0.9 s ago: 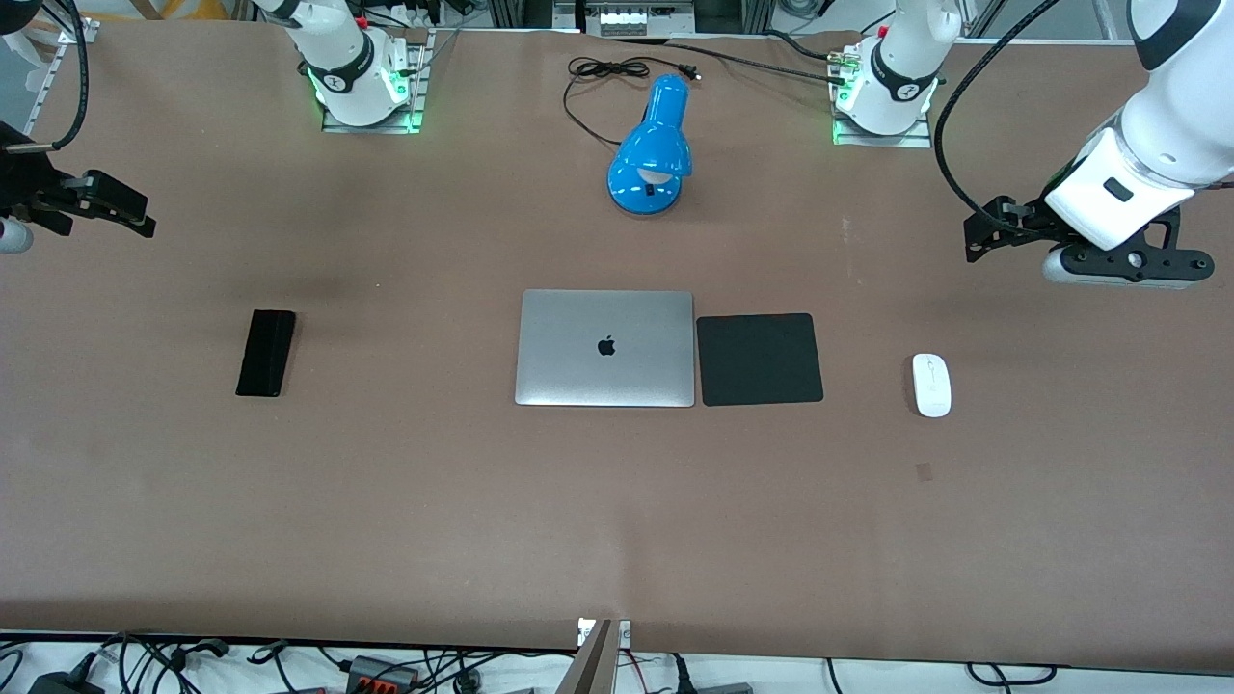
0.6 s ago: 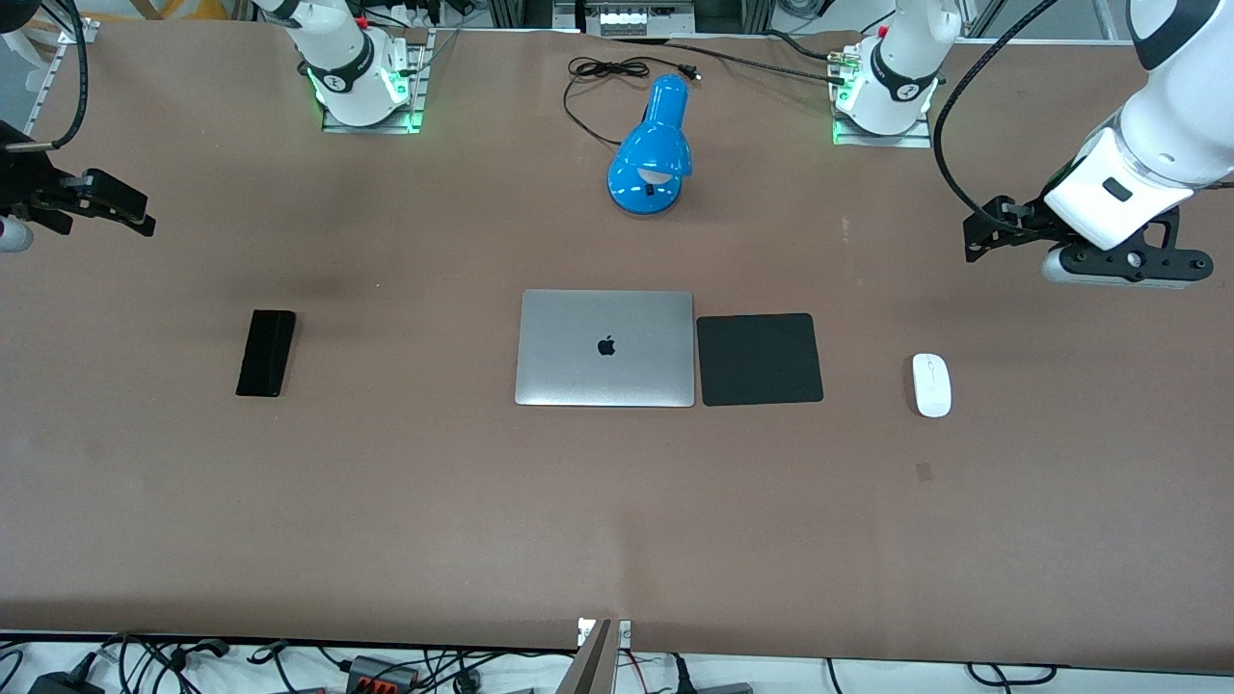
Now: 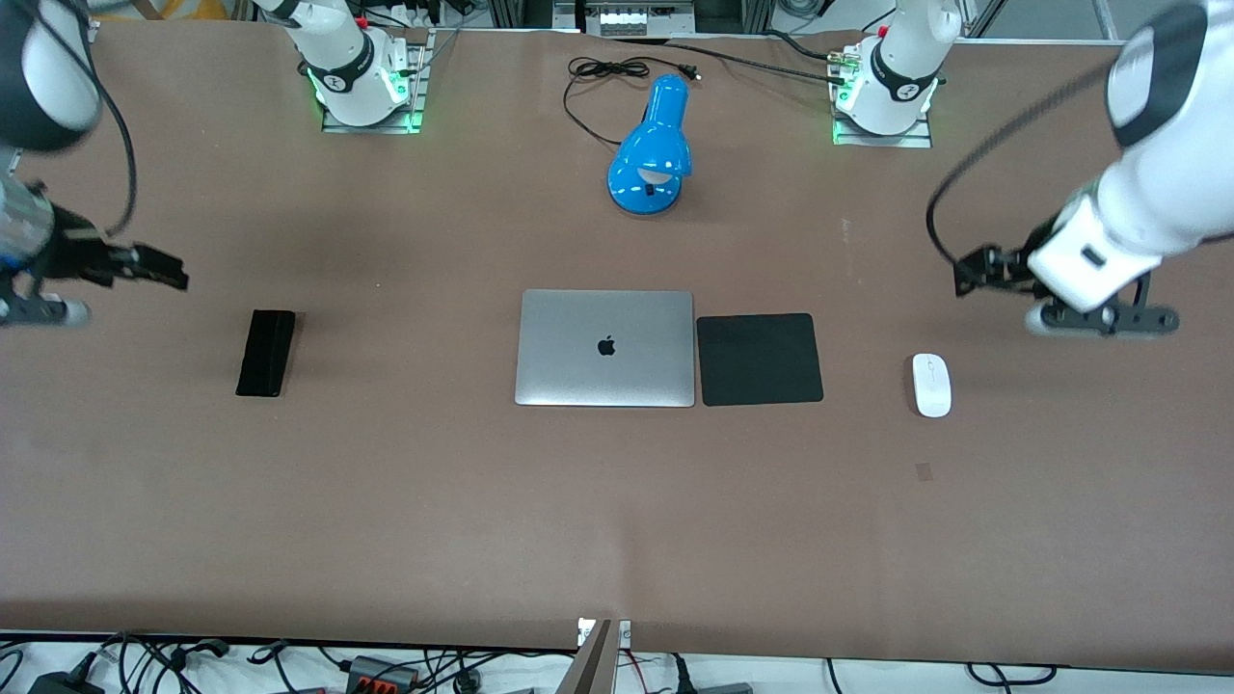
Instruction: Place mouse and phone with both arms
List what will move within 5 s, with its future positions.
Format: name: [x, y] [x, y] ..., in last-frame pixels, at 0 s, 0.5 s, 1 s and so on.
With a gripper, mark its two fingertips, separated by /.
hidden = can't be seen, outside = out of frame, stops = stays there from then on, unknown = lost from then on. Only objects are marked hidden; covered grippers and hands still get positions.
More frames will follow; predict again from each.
black phone: [266, 353] [266, 353] [266, 353] [266, 353] [266, 353] [266, 353] [266, 353] [285, 355] [349, 361] [406, 364] [442, 363]
white mouse: [931, 384] [931, 384] [931, 384] [931, 384] [931, 384] [931, 386] [930, 389] [906, 386] [824, 369] [771, 359] [758, 357]
robot's left gripper: [960, 291]/[1031, 294] [938, 380]/[997, 379] [922, 391]/[976, 397] [903, 387]/[953, 393] [904, 385]/[953, 389] [909, 383]/[954, 387] [915, 385]/[947, 388] [893, 392]/[926, 398] [804, 372]/[837, 380] [746, 354]/[778, 360] [741, 354]/[774, 358]
robot's right gripper: [115, 281]/[182, 284] [173, 353]/[230, 357] [217, 359]/[267, 364] [234, 357]/[282, 362] [240, 351]/[287, 356] [238, 351]/[286, 355] [244, 351]/[283, 355] [253, 353]/[292, 355] [314, 369]/[355, 369] [391, 366]/[431, 367] [427, 362]/[467, 360]

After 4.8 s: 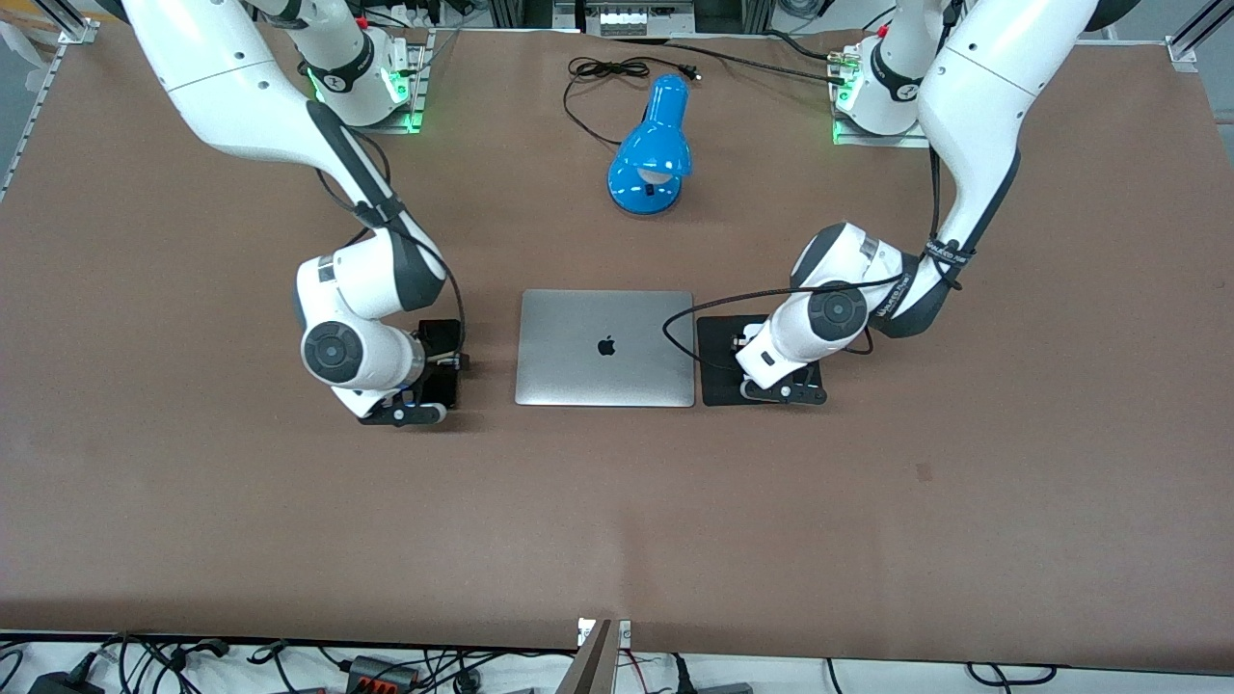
black phone: [438, 364] [449, 361] [460, 359] stops
robot's left gripper: [742, 354]/[774, 357] [742, 357]/[779, 360] [786, 372]/[842, 372] [894, 359]/[961, 351] [984, 315]/[1060, 307] [991, 294]/[1068, 294] [998, 269]/[1077, 268] stops
robot's right gripper: [415, 366]/[455, 365] [429, 362]/[469, 360] [443, 360]/[482, 358] [419, 377]/[471, 375] [286, 365]/[349, 372] [124, 362]/[194, 370] [29, 322]/[109, 328] [70, 283]/[146, 288] [77, 263]/[153, 267] stops

